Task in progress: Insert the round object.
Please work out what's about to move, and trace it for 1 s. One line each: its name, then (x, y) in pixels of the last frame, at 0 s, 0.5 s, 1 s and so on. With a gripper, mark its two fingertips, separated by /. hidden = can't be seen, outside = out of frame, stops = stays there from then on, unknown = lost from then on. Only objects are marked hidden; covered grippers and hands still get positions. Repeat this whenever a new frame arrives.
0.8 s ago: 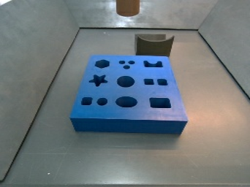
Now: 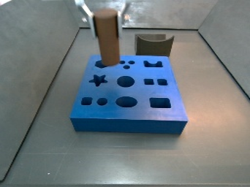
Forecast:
brown cylinder: (108, 37) (120, 55) (121, 62)
robot gripper: (95, 38)/(120, 37) (108, 56)/(132, 56) (110, 63)/(132, 64)

